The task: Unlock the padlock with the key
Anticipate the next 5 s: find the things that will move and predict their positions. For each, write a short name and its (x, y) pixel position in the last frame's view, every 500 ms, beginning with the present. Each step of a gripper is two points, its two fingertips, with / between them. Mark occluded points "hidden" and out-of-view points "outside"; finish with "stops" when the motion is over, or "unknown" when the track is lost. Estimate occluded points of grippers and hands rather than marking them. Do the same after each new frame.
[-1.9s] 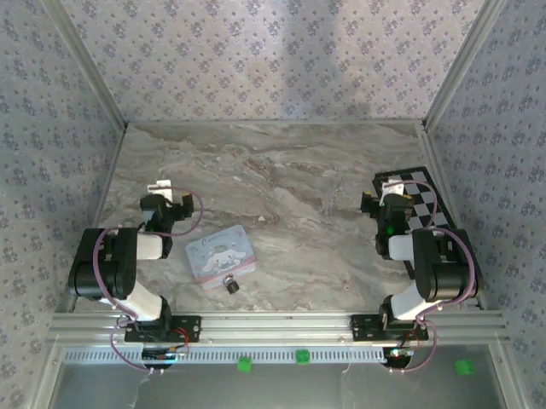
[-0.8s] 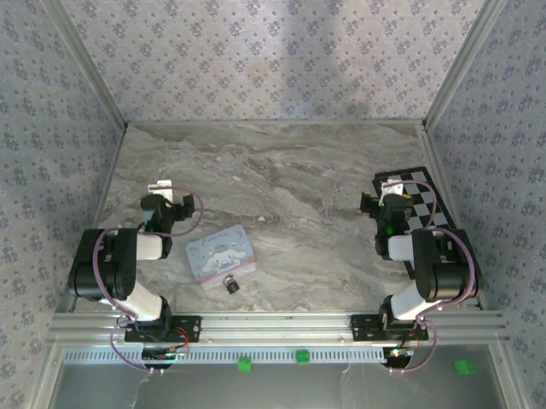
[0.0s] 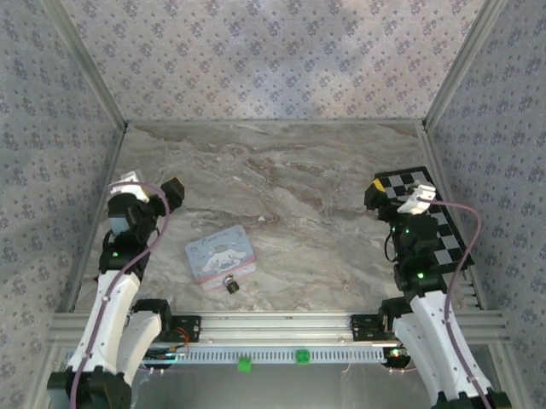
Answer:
robot's left gripper: (147, 191)/(174, 180) (178, 231)/(198, 217) (209, 240)/(236, 243) (207, 233)/(233, 243) (204, 232)/(230, 242) (204, 233)/(230, 242) (204, 233)/(231, 242) (204, 233)/(231, 243) (204, 233)/(231, 243) (204, 233)/(231, 243) (216, 234)/(241, 242)
robot's right gripper: (376, 181)/(408, 188) (356, 205)/(378, 216) (326, 262)/(350, 268) (342, 284)/(355, 289) (342, 284)/(352, 288) (344, 283)/(351, 284) (343, 282)/(351, 285) (343, 282)/(351, 285) (346, 283)/(350, 284) (343, 279)/(344, 279) (317, 243)/(317, 243)

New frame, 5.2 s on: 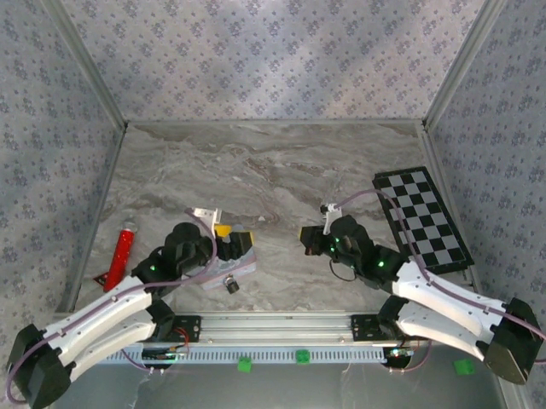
small silver key: hidden (282, 225) (274, 224) (271, 224) (270, 223) (270, 222) (262, 212) (264, 203) (267, 202) stops
robot's left gripper: (231, 228)/(252, 233) (262, 219)/(274, 223) (266, 219)/(274, 221) (267, 218)/(272, 219) (269, 218)/(272, 218) (270, 218)/(271, 218) (261, 208)/(262, 208) (260, 199)/(261, 199) (267, 197)/(267, 197) stops
robot's right gripper: (301, 230)/(301, 230) (277, 224)/(277, 224) (275, 223)/(275, 223) (273, 224)/(273, 224) (272, 225)/(272, 225) (273, 224)/(273, 223) (276, 217)/(289, 213) (274, 210)/(284, 209) (270, 210)/(274, 208) (271, 208)/(272, 207) (273, 206)/(273, 206)

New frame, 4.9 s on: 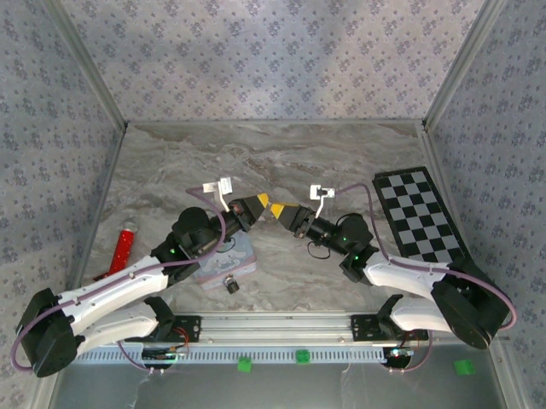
light blue cartoon tin box: (221, 256) (221, 256) (221, 256) (221, 256) (227, 245) (230, 232) (228, 223) (225, 215) (224, 211) (224, 208) (225, 206)
small dark padlock: (231, 285) (231, 285) (231, 285) (231, 285) (239, 272) (243, 258) (242, 248) (240, 238) (240, 234) (239, 231) (238, 227)
small silver key: (270, 202) (271, 201) (305, 202) hidden hidden hidden hidden (315, 228) stops
robot's left gripper: (266, 196)/(266, 196) (265, 195)/(269, 195) (195, 207)/(215, 199) (187, 280)/(212, 276) (199, 277)/(224, 269) (205, 247)/(228, 242) (189, 233)/(215, 228) (215, 246)/(236, 242) (227, 241)/(245, 237) (230, 238)/(244, 233) (235, 230)/(242, 227)
robot's right gripper: (272, 206)/(273, 206) (273, 204)/(273, 204) (307, 203)/(307, 203) (318, 226)/(318, 226) (320, 227)/(320, 227) (319, 227)/(320, 227) (319, 227)/(319, 227) (315, 227)/(315, 227) (316, 231)/(316, 231) stops

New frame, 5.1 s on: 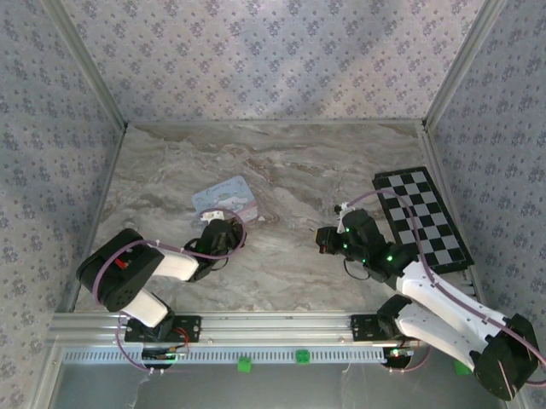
small dark padlock: (238, 227) (240, 229) (242, 232) (244, 234) (246, 233) (248, 233) (250, 232) stops
small silver key: (314, 231) (302, 237) (290, 244) (278, 251) (273, 249) (268, 248) (264, 246) (263, 245) (264, 243) (262, 241) (262, 239)
robot's left gripper: (238, 229)/(242, 228) (240, 231)/(242, 230) (242, 238)/(244, 236) (246, 239)/(248, 237) (250, 237)/(252, 235) (252, 234)/(254, 232) stops
robot's right gripper: (317, 233)/(317, 234) (313, 237)/(313, 237) (295, 242)/(295, 242) (281, 253)/(281, 253) (273, 253)/(274, 253) (268, 251)/(268, 251) (267, 247)/(267, 247) (266, 244)/(266, 244) stops

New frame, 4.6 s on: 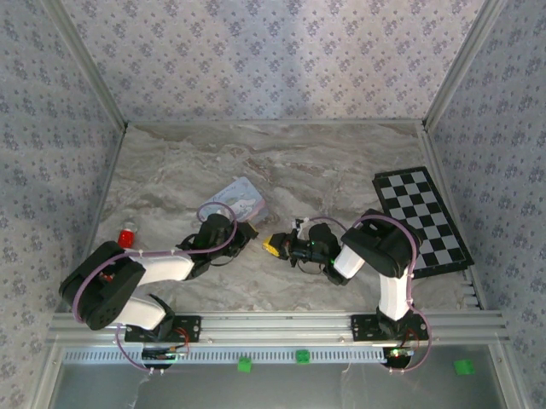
small silver key: (262, 240) (262, 238) (262, 236) (261, 233) (260, 230) (260, 228) (260, 226) (259, 225) (256, 225) (254, 225) (257, 230)
robot's left gripper: (253, 232)/(255, 230) (253, 231)/(254, 229) (253, 230)/(255, 228) (252, 227)/(254, 224) (252, 225)/(253, 223) (251, 221)/(252, 219) (250, 219)/(251, 217) (251, 219)/(252, 216) (249, 219)/(250, 217) (250, 221)/(251, 219) (252, 223)/(253, 221)
robot's right gripper: (264, 242)/(264, 242) (265, 239)/(265, 239) (265, 238)/(265, 238) (264, 234)/(264, 234) (264, 232)/(264, 232) (261, 228)/(261, 228) (261, 226)/(261, 226) (262, 221)/(262, 221) (260, 221)/(260, 222) (256, 225)/(256, 225) (258, 226)/(258, 228)

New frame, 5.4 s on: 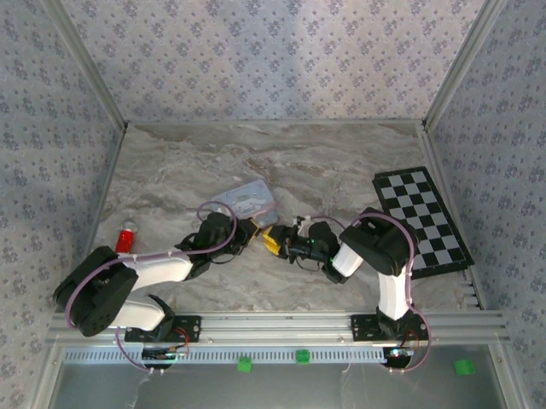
robot's right gripper: (264, 234)/(265, 241) (269, 242)/(271, 247) (266, 239)/(267, 242) (264, 240)/(264, 241) (268, 239)/(270, 243) (275, 238)/(278, 241) (276, 250)/(284, 242) (266, 259)/(272, 248) (258, 252)/(264, 242) (259, 247)/(264, 240) (261, 244)/(264, 239)

